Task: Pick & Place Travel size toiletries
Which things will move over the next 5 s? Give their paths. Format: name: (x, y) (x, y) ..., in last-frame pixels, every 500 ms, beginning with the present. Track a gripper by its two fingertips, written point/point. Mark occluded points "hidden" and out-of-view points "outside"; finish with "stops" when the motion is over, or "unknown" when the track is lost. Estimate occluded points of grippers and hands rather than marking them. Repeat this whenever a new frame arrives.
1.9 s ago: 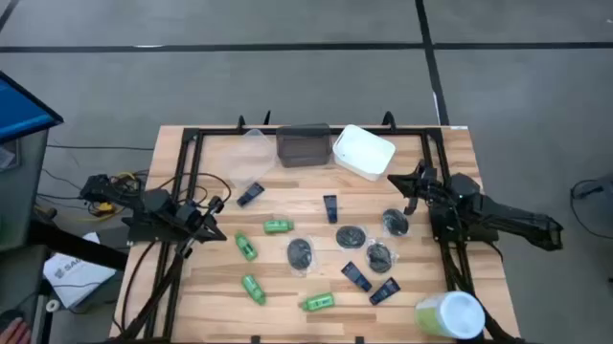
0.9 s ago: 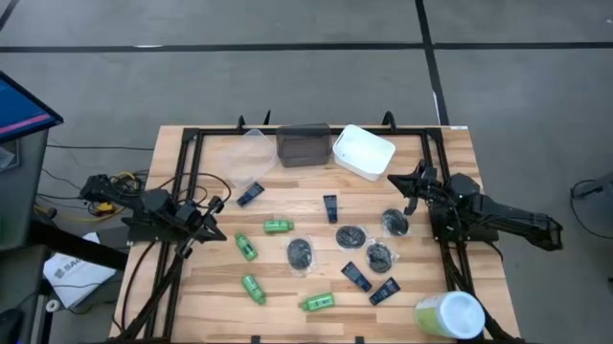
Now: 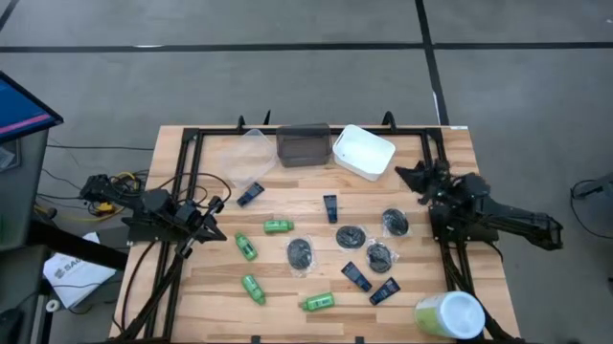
dark round soap in clear wrap: (396, 222) (396, 222) (396, 222) (396, 222) (393, 223) (384, 220) (369, 168) (363, 142) (365, 156) (366, 161) (366, 161)
robot's right gripper: (398, 166)/(398, 166) (414, 155)/(417, 150) (404, 195)/(416, 186) (390, 219)/(404, 210) (391, 220)/(398, 215) (395, 218)/(395, 218) (367, 153)/(367, 153) (370, 134)/(370, 134) (366, 142)/(374, 138) (379, 180)/(391, 172) (396, 240)/(408, 233)

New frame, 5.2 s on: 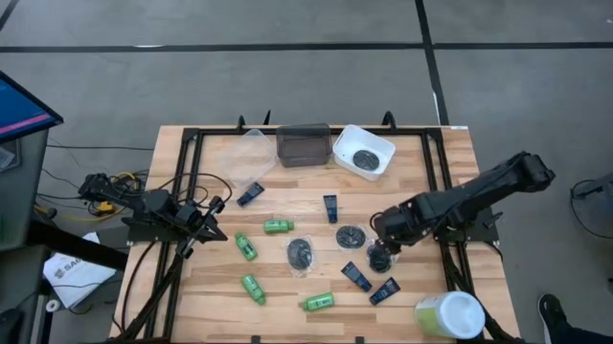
dark round soap in clear wrap: (380, 257) (381, 257) (383, 258) (373, 251) (358, 192) (375, 139) (366, 143) stops
robot's right gripper: (392, 251)/(404, 245) (390, 259)/(402, 255) (399, 258)/(402, 257) (382, 257)/(382, 257) (361, 182)/(361, 182) (370, 144)/(370, 144) (361, 143)/(367, 141) (362, 180)/(371, 169) (358, 225)/(358, 210) (359, 235)/(360, 221) (358, 236)/(360, 222)

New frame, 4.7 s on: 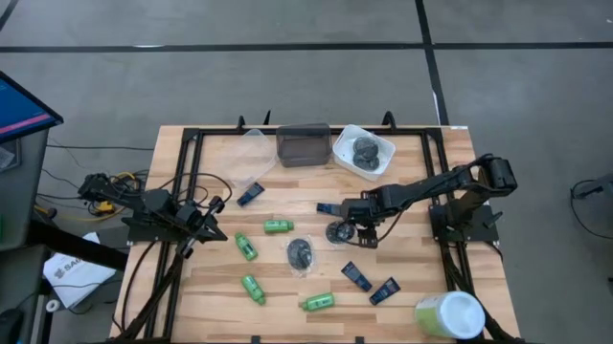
dark round soap in clear wrap: (340, 231) (340, 231) (340, 231) (333, 230) (329, 154) (365, 142) (360, 148) (355, 152) hidden (355, 152) (355, 152)
robot's right gripper: (359, 233)/(361, 220) (358, 235)/(359, 222) (358, 229)/(358, 228) (350, 224)/(350, 224) (349, 153)/(349, 153) (373, 138)/(373, 138) (367, 146)/(373, 142) (338, 170)/(347, 160) (320, 244)/(327, 231) (314, 267)/(322, 255) (312, 269)/(320, 257)

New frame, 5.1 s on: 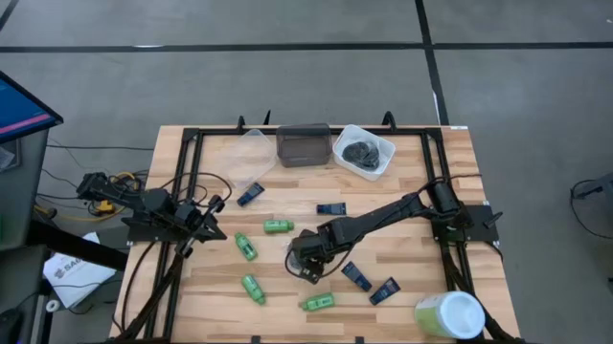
dark round soap in clear wrap: (300, 254) (302, 254) (304, 245) (319, 216) (353, 159) (358, 148) stops
robot's left gripper: (226, 238)/(226, 238) (227, 238)/(227, 238) (227, 238)/(227, 238) (227, 238)/(227, 238) (227, 238)/(227, 238) (226, 237)/(226, 238) (226, 237)/(226, 238) (226, 237)/(226, 237) (216, 230)/(216, 230) (207, 225)/(207, 225) (225, 164)/(225, 164)
robot's right gripper: (311, 268)/(319, 256) (312, 272)/(319, 261) (319, 262)/(319, 262) (328, 210)/(328, 210) (363, 149)/(363, 149) (363, 155)/(367, 151) (373, 130)/(383, 122) (426, 148)/(427, 147) (406, 180)/(406, 180) (386, 204)/(386, 204) (385, 201)/(385, 201)

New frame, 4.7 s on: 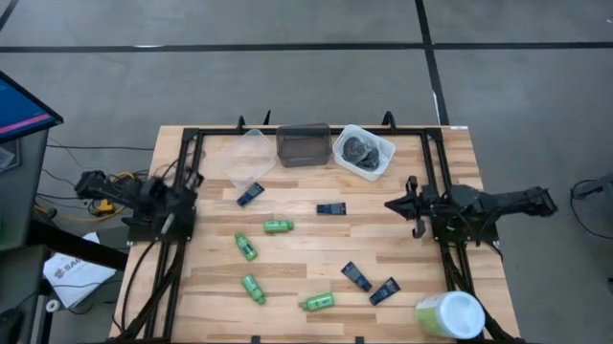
small green bottle: (278, 226) (278, 226) (278, 226) (277, 227) (276, 228) (276, 228) (279, 221) (258, 142) (253, 150) (248, 158) (245, 164)
robot's left gripper: (197, 193)/(197, 193) (250, 166)/(251, 169) (287, 195)/(292, 212) (292, 222)/(292, 238) (292, 223)/(293, 237) (292, 227)/(292, 231) (297, 210)/(298, 215) (264, 125)/(268, 129) (244, 130)/(249, 132) (252, 147)/(256, 149) (249, 147)/(257, 152)

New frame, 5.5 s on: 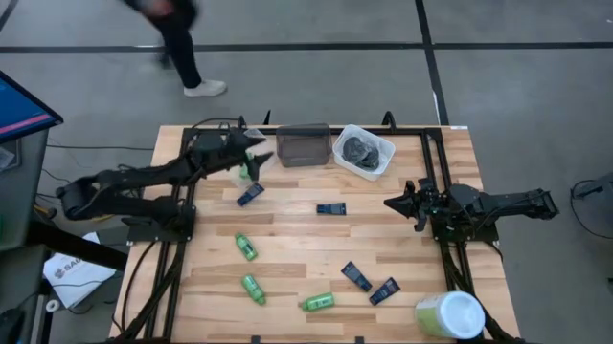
robot's left gripper: (267, 141)/(274, 154) (255, 201)/(262, 212) (230, 229)/(244, 232) (234, 227)/(246, 228) (252, 233)/(258, 234) (272, 213)/(275, 214) (241, 216)/(244, 216) (228, 233)/(240, 235) (222, 225)/(237, 228) (228, 229)/(244, 232) (241, 234)/(256, 237)

